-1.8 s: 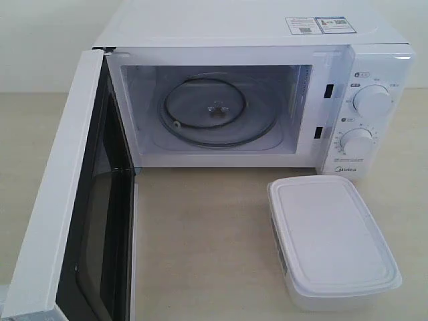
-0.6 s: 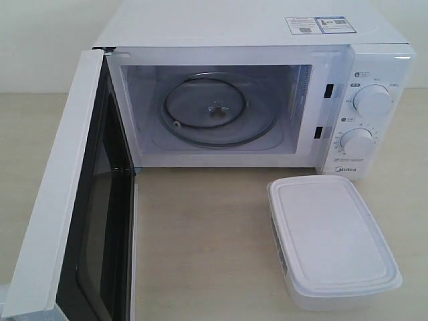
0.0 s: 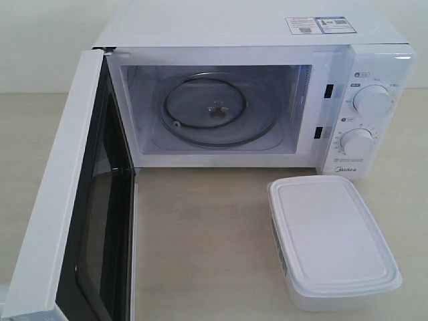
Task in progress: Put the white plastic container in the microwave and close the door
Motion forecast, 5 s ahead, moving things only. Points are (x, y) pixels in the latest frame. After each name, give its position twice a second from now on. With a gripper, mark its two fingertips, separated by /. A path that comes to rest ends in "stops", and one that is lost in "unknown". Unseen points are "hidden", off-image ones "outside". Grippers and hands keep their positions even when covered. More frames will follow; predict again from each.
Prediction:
robot's right gripper: outside outside outside outside outside (373, 57)/(373, 57) (371, 87)/(371, 88) (386, 167)/(386, 167) (378, 196)/(378, 196) (388, 202)/(388, 202) (380, 198)/(401, 220)

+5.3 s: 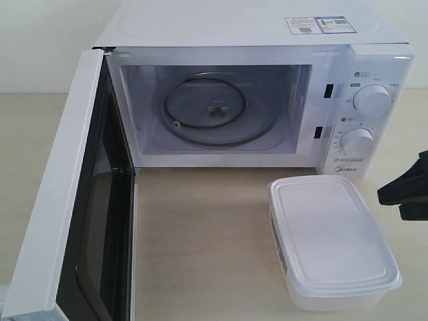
white plastic container: (332, 241) (332, 241) (332, 241) (332, 241) (324, 234) (315, 225) (306, 215) (297, 204) (304, 159) (337, 149) (324, 170)
robot's right gripper: (377, 195)/(398, 211) (354, 202)/(375, 211) (356, 208)/(380, 217) (345, 221)/(367, 230) (351, 223)/(355, 226) (351, 185)/(355, 187) (349, 183)/(352, 186) (359, 188)/(363, 191) (393, 150)/(395, 156) outside (403, 171)/(405, 177)

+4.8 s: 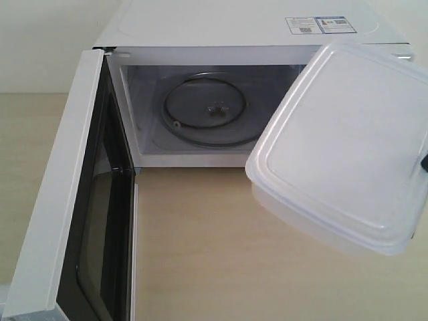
white plastic container: (346, 151) (291, 199) (349, 99) (341, 139) (329, 151) (320, 150) (309, 172) (284, 158) (236, 159) (220, 140) (214, 121)
robot's right gripper: (427, 156)/outside (377, 196)/(380, 201) outside (417, 172)/(416, 179) (406, 175)/(404, 183) (401, 174)/(398, 181) (387, 194)/(386, 202) (352, 171)/(352, 179) (284, 169)/(286, 175) (249, 151)/(250, 157) (247, 127)/(248, 134)

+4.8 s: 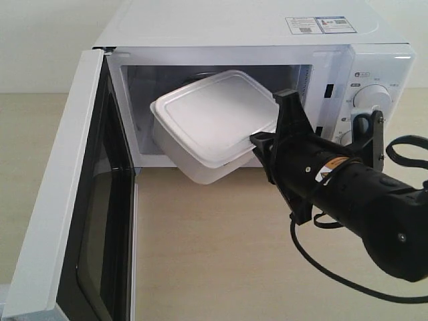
white plastic container: (215, 125) (211, 116) (208, 108) (212, 104) (211, 117) (211, 120) (211, 122) (211, 122) (211, 121) (212, 112) (215, 104)
robot's right gripper: (256, 137)/(257, 144) (240, 126)/(241, 132) (234, 109)/(235, 115) (236, 107)/(237, 113) (228, 92)/(232, 110) (220, 92)/(226, 109) (222, 117)/(236, 127) (235, 172)/(235, 172) (211, 166)/(212, 166) (199, 134)/(199, 134) (219, 120)/(219, 120)

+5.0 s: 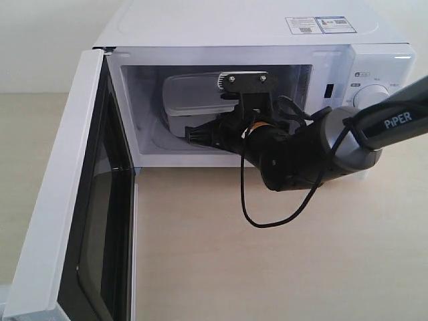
robot's right gripper: (219, 120)/(219, 120) (217, 127)/(217, 127) (222, 149)/(222, 149) (259, 207)/(259, 207) (326, 196)/(326, 196) (396, 166)/(396, 166) outside outside outside outside outside

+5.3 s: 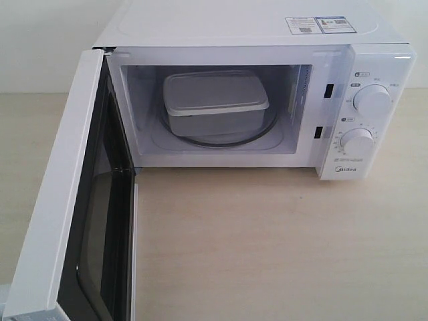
microwave door: (84, 201) (84, 201) (84, 201) (84, 201) (84, 201) (84, 201) (85, 201) (86, 201) (138, 202) (217, 173) (230, 151)
robot's left gripper: outside outside outside outside outside outside outside (38, 152)/(40, 154) (101, 174)/(103, 175) (180, 128)/(183, 130) (182, 129)/(184, 130)

